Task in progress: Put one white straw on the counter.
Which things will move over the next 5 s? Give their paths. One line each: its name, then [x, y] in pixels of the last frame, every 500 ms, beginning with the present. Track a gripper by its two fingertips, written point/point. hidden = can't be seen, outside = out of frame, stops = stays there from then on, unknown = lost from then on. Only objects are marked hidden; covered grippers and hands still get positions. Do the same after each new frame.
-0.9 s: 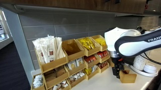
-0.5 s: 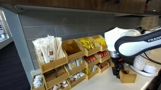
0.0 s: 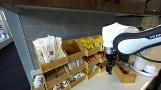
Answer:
gripper: [114, 66]/[111, 74] [96, 54]/[93, 61] [90, 50]/[87, 58] [81, 46]/[75, 52] [68, 44]/[60, 48] [65, 43]/[57, 46] [68, 43]/[60, 46] [67, 42]/[60, 44] [64, 41]/[57, 43] [60, 42]/[58, 43] [59, 40]/[59, 40]

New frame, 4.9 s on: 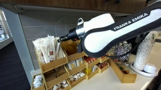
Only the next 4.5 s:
white paper-wrapped straw: [57, 52] [59, 49] [62, 47] [66, 47] [71, 47] [80, 59] [90, 72] [97, 82] hidden hidden
gripper: [59, 41]/[58, 41] [60, 37]/[60, 37] [60, 31]/[60, 31] [63, 25]/[63, 25] [68, 32]/[68, 32] [76, 47]/[76, 47] [82, 63]/[82, 63] [86, 75]/[86, 75] [88, 77]/[87, 80] [91, 66]/[90, 74]

